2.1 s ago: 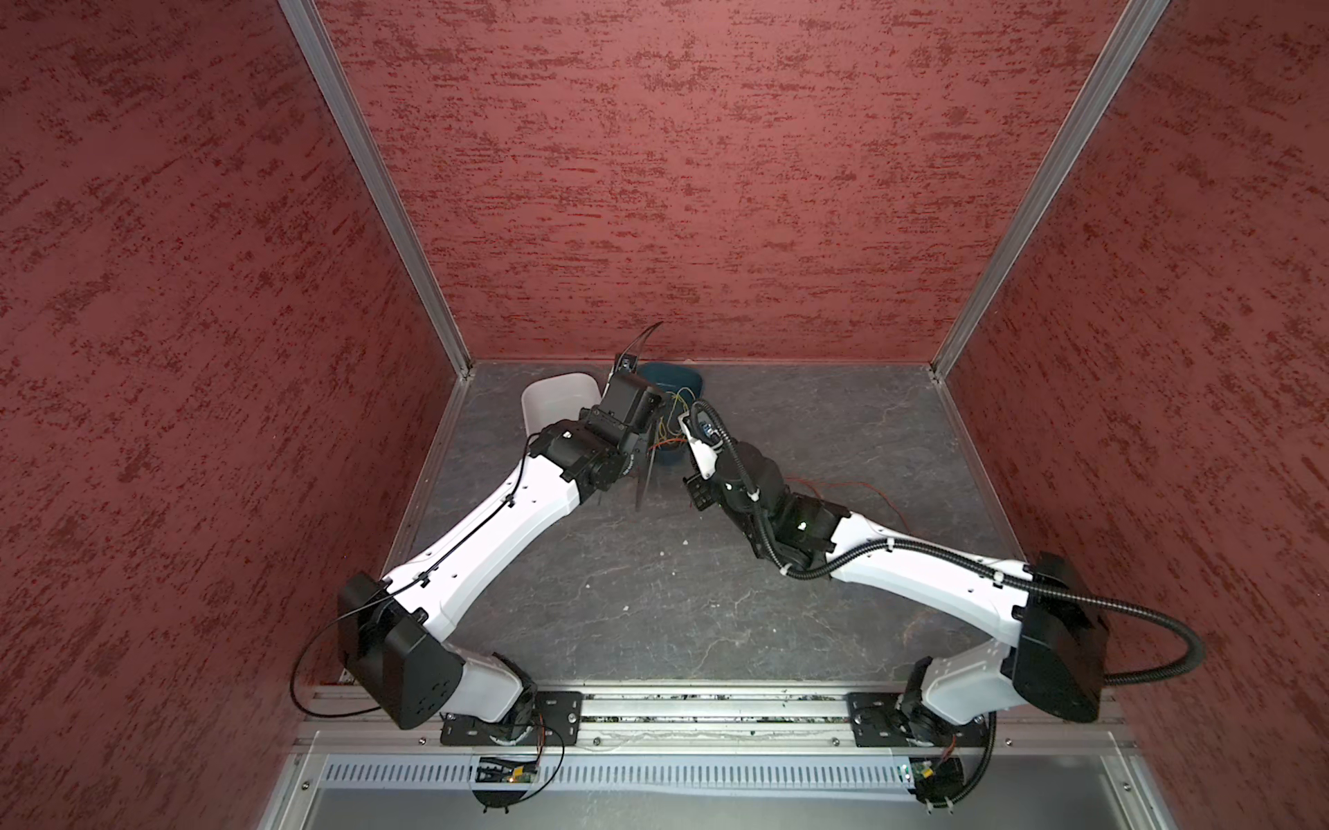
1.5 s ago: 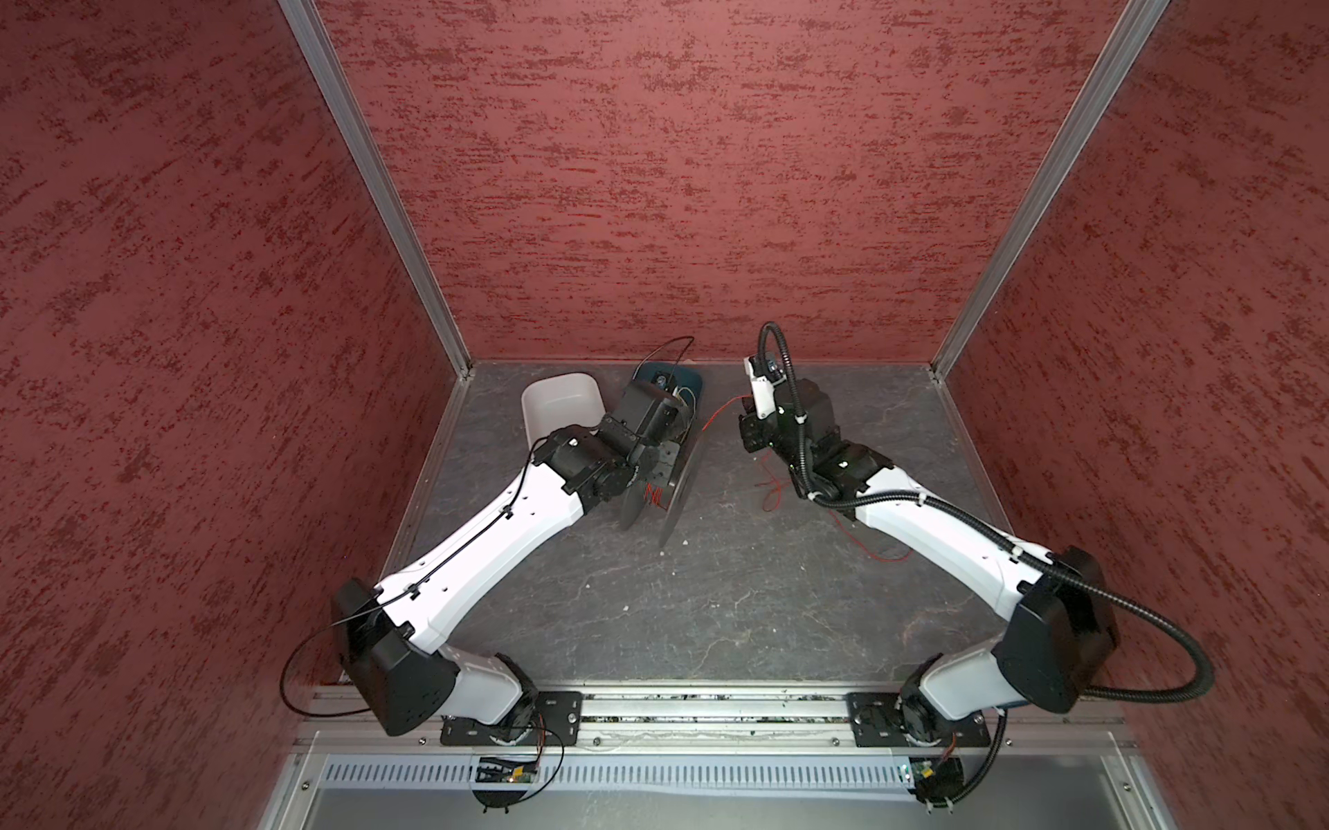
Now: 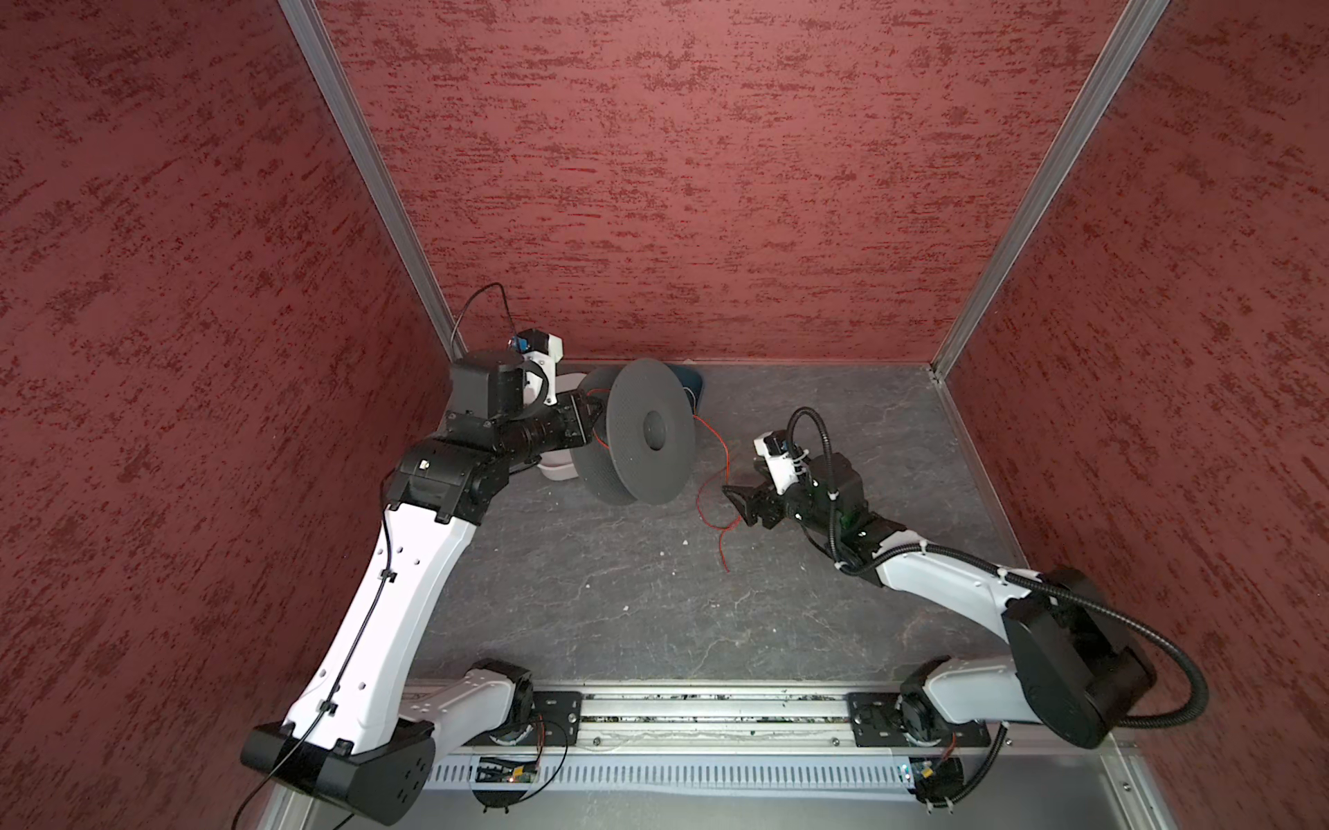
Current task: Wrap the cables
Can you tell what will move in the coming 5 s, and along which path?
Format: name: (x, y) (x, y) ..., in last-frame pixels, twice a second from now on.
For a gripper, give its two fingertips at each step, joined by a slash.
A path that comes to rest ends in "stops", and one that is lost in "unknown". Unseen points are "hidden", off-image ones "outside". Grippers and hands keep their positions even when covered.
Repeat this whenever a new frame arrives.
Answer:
gray cable spool: (633, 432) (641, 414) (650, 394) (648, 400) (648, 400) (645, 400) (637, 397) (628, 400) (629, 417) (651, 427) (666, 433)
thin red cable: (708, 473) (712, 480) (716, 488) (716, 490) (716, 490) (702, 486) (667, 489) (644, 522) (669, 529) (718, 511) (736, 494)
robot's left gripper: (598, 405)/(600, 405) (606, 397)/(608, 397) (606, 364)/(608, 364) (606, 371)/(608, 370) (608, 370)/(610, 370) (607, 371)/(609, 370) (600, 371)/(602, 371) (601, 376)/(603, 376) (605, 389)/(608, 389) (638, 409)/(640, 410) (656, 398)/(659, 399)
robot's right gripper: (724, 488)/(753, 467) (711, 500)/(735, 483) (714, 487)/(738, 471) (724, 486)/(746, 469) (712, 471)/(738, 449) (715, 458)/(715, 458) (681, 495)/(682, 494) (651, 505)/(652, 504) (676, 455)/(677, 454) (728, 378)/(729, 378) (711, 408)/(712, 407)

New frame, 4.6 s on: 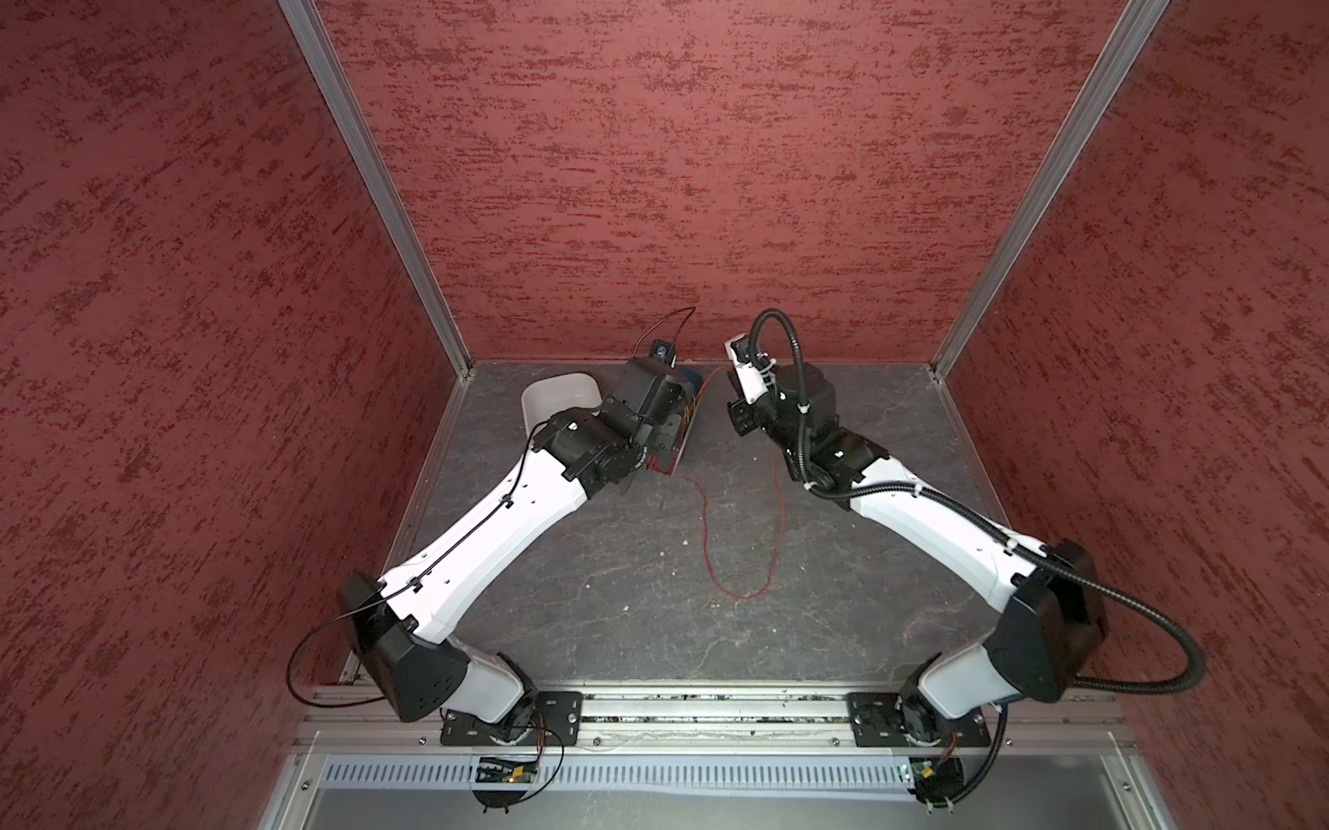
gray cable spool: (658, 430) (669, 434) (689, 386) (684, 383) (678, 380) (673, 378) (671, 378) (662, 370) (654, 382) (649, 405) (647, 422)
thin red cable: (733, 504) (737, 490) (714, 452) (706, 450) (699, 448) (691, 446) (691, 446) (672, 451) stops
robot's left gripper: (649, 409)/(651, 410) (656, 396)/(658, 397) (658, 349)/(661, 350) (660, 347)/(663, 347) (648, 343)/(650, 343) (641, 342)/(644, 343) (640, 345)/(643, 345) (630, 342)/(633, 342) (617, 338)/(620, 338) (620, 368)/(622, 368) (621, 395)/(623, 395)
robot's right gripper: (732, 374)/(733, 373) (706, 413)/(709, 412) (724, 468)/(749, 454) (733, 467)/(764, 450) (774, 466)/(814, 467) (749, 500)/(782, 492) (718, 498)/(736, 493) (702, 498)/(703, 498) (654, 526)/(655, 525) (659, 495)/(659, 495) (704, 451)/(705, 450)

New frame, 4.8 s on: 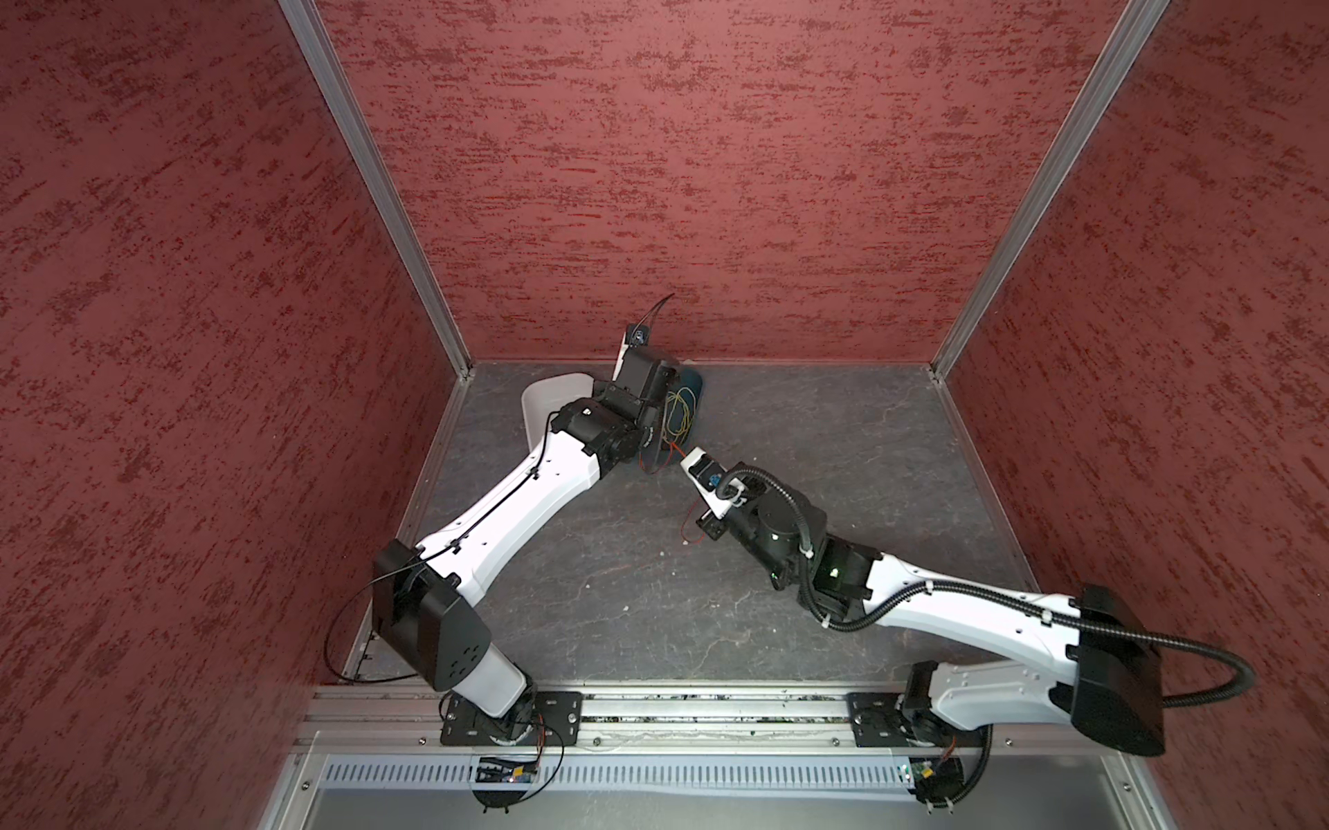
gray cable spool: (646, 417) (649, 427) (653, 440) (669, 447) (680, 431) (689, 410) (698, 388) (699, 374) (694, 368) (689, 363) (675, 352)
thin red cable: (669, 450) (682, 447) (696, 442) (706, 442) (700, 431) (689, 418) (679, 405) (686, 420) (713, 457) (701, 450) (681, 438)
robot's left gripper: (623, 386)/(625, 386) (624, 400)/(626, 401) (636, 415)/(638, 416) (658, 420)/(660, 421) (663, 381)/(666, 382) (661, 363)/(664, 363) (660, 356)/(662, 356) (649, 342)/(652, 343) (652, 338)/(654, 339) (650, 336)/(653, 337) (635, 324)/(638, 325)
robot's right gripper: (688, 464)/(689, 463) (718, 425)/(719, 424) (734, 380)/(735, 379) (748, 392)/(749, 392) (744, 448)/(752, 443) (763, 449)/(795, 436) (775, 451)/(818, 442) (771, 455)/(813, 450) (767, 458)/(808, 452) (805, 454)/(850, 459) (752, 479)/(784, 471)

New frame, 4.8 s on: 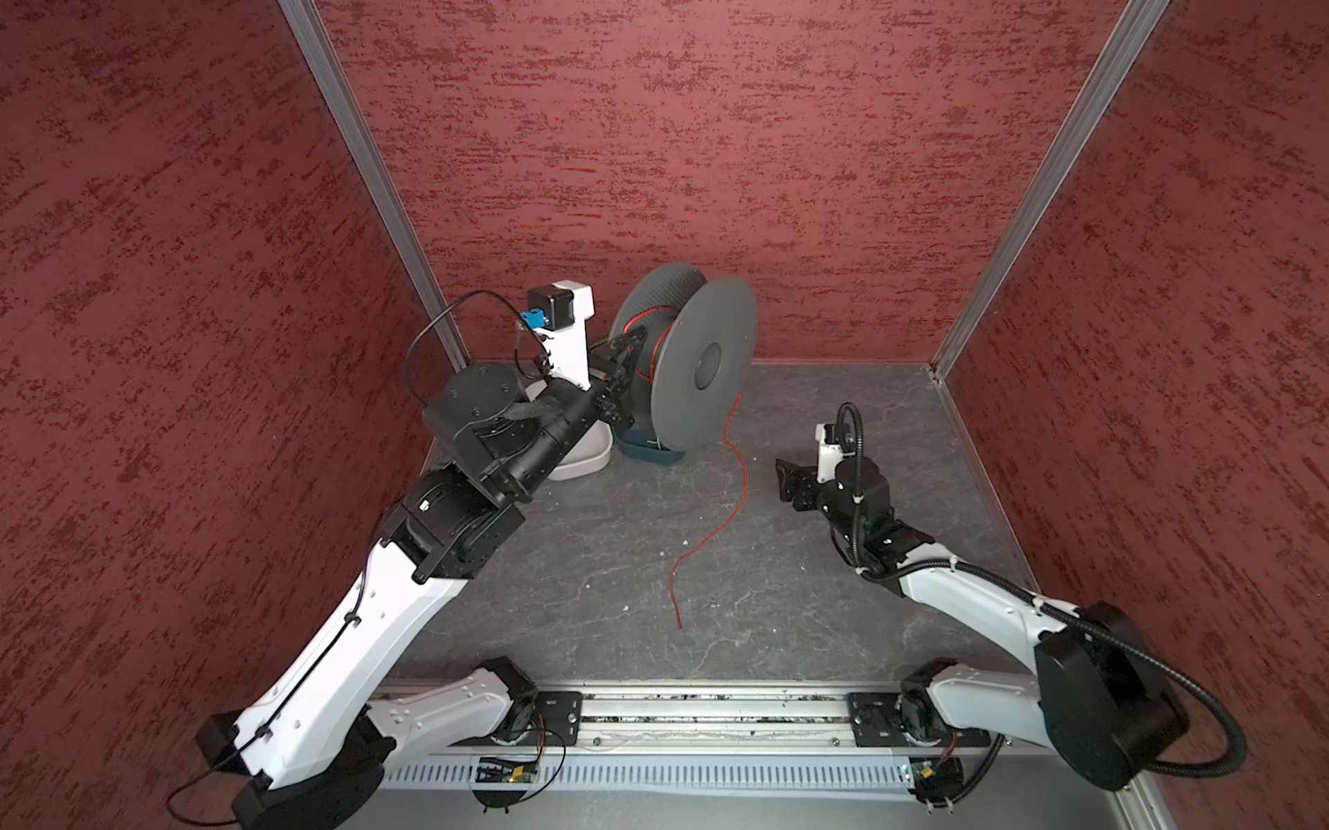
gray cable spool: (683, 357) (662, 344) (656, 342) (660, 347) (660, 353) (661, 355) (660, 355) (650, 348) (641, 357) (636, 394) (646, 419)
thin red cable: (691, 442) (664, 432) (664, 432) (667, 434) (667, 436) (667, 437) (665, 442) (659, 463) (650, 472) (651, 459) (665, 445)
robot's left gripper: (641, 330)/(643, 330) (627, 320)/(630, 321) (621, 318)/(624, 319) (627, 322)/(630, 323) (627, 328)/(630, 329) (626, 330)/(629, 330) (627, 333)/(630, 334) (619, 327)/(622, 327) (608, 323)/(610, 323) (608, 356)/(610, 356) (642, 407)/(644, 408)
robot's right gripper: (778, 462)/(817, 460) (728, 504)/(755, 494) (679, 525)/(700, 512) (665, 522)/(678, 517) (672, 499)/(700, 489) (681, 461)/(712, 448) (670, 446)/(673, 444) (666, 468)/(666, 468) (616, 490)/(617, 489) (638, 455)/(639, 454) (707, 384)/(708, 383)

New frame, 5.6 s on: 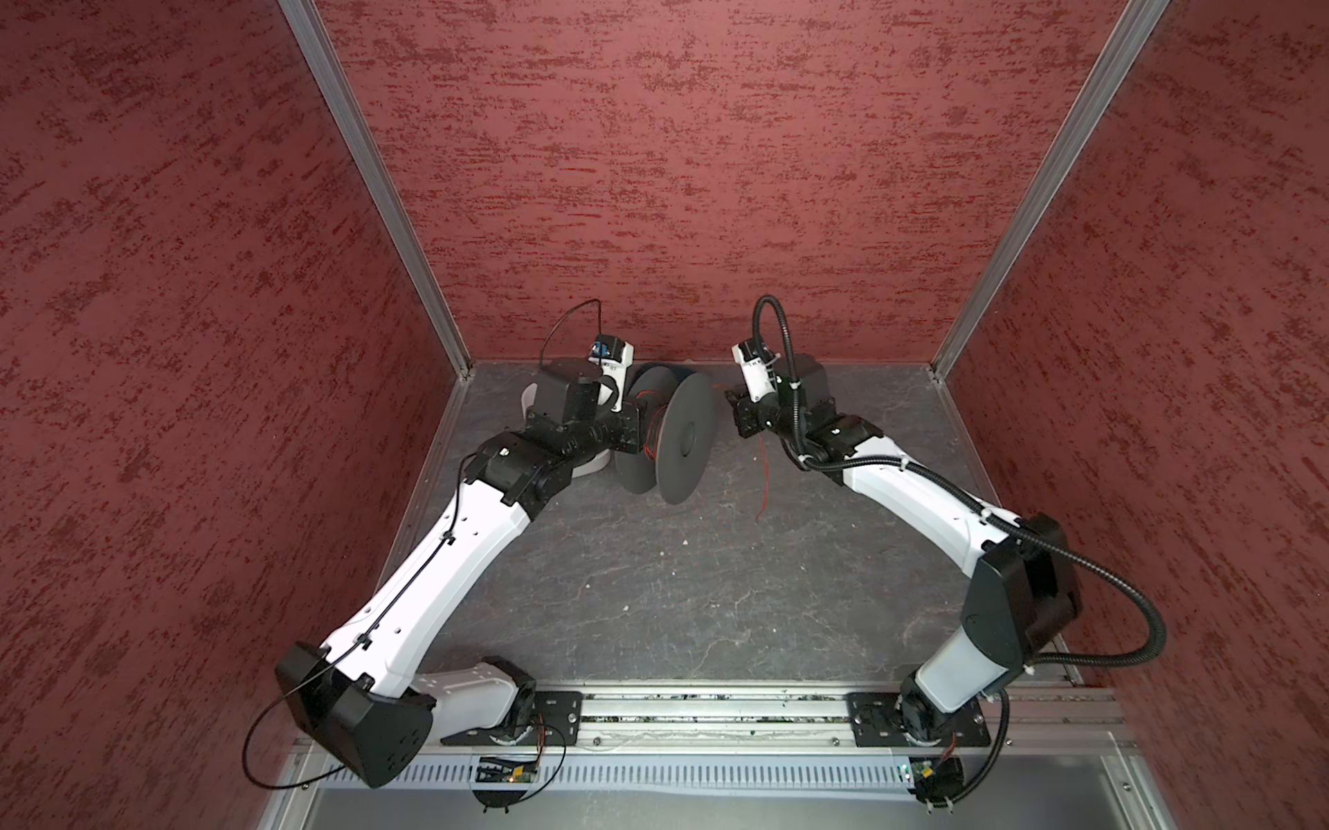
gray cable spool: (667, 432) (673, 415) (679, 407) (682, 408) (683, 407) (683, 406) (680, 402) (662, 388) (642, 389) (638, 415) (648, 444)
thin red cable: (687, 436) (688, 426) (695, 427) (688, 419) (689, 418) (689, 416) (688, 411) (667, 401) (650, 404) (645, 423) (655, 450)
robot's left gripper: (644, 405)/(646, 405) (643, 381)/(645, 381) (646, 375)/(648, 376) (644, 376)/(646, 377) (646, 374)/(648, 374) (647, 375)/(649, 375) (647, 375)/(649, 375) (631, 363)/(633, 363) (610, 353)/(612, 353) (621, 388)/(624, 388) (647, 421)/(649, 421)
robot's right gripper: (729, 392)/(737, 389) (744, 436)/(760, 429) (744, 462)/(775, 445) (747, 485)/(778, 470) (727, 495)/(746, 483) (717, 492)/(731, 483) (720, 494)/(720, 493) (699, 514)/(700, 514) (665, 527)/(665, 527) (663, 509)/(663, 508) (673, 463)/(673, 462)

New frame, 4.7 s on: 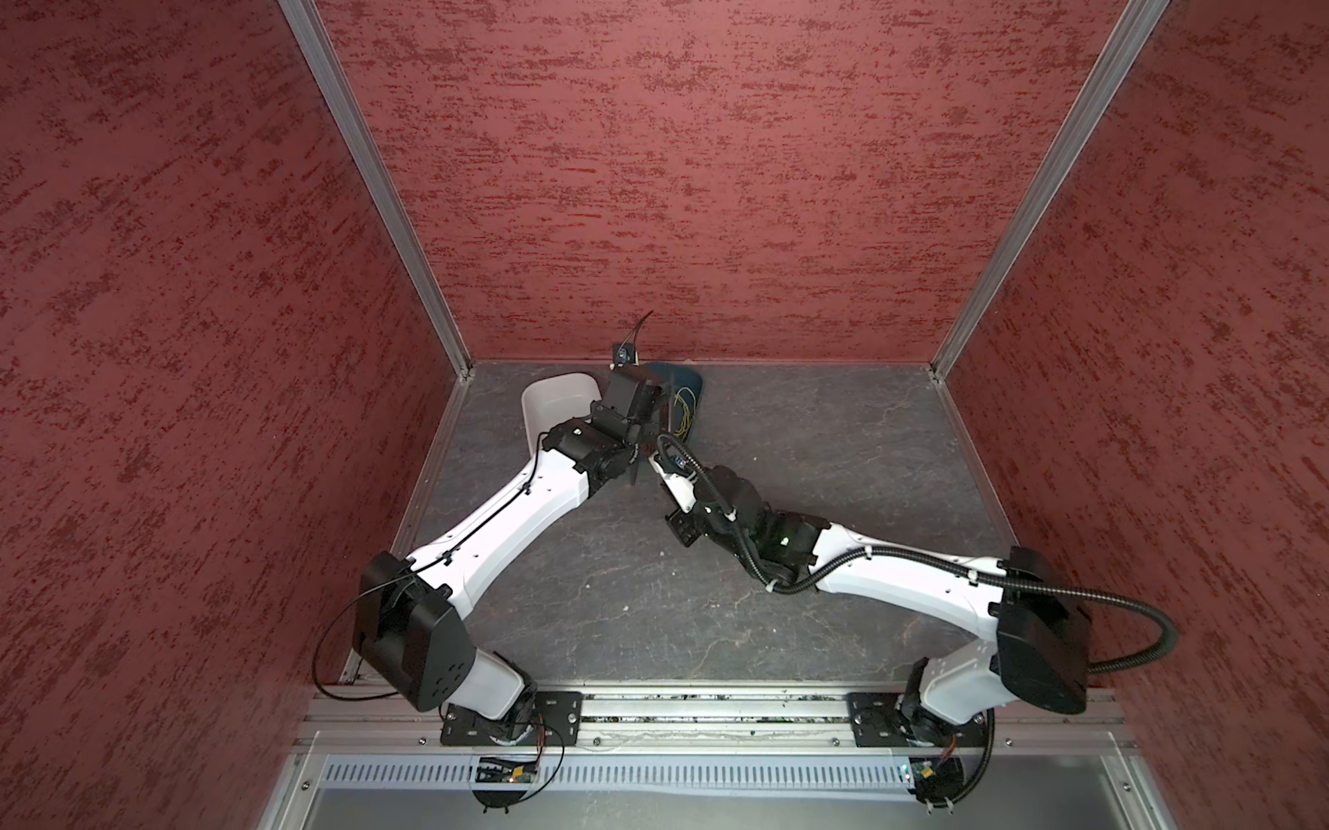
gray cable spool: (627, 430) (662, 454) (673, 469) (686, 483) (705, 485) (712, 469) (717, 452) (714, 444) (712, 437) stops
thin red cable: (638, 434) (667, 461) (676, 468) (687, 474) (705, 478) (712, 467) (715, 451) (712, 442) stops
robot's left gripper: (632, 404)/(634, 404) (655, 431)/(657, 431) (651, 441)/(653, 441) (672, 453)/(674, 453) (687, 454)/(689, 454) (684, 437)/(685, 437) (689, 428)/(690, 427) (682, 424)/(683, 423) stops
robot's right gripper: (665, 486)/(665, 486) (680, 445)/(680, 445) (717, 455)/(718, 455) (739, 430)/(742, 428) (754, 440)/(756, 439) (751, 473)/(751, 473) (760, 457)/(760, 457) (763, 453)/(767, 452) (767, 454)/(775, 453) (771, 453)/(786, 452) (784, 450)/(792, 454)

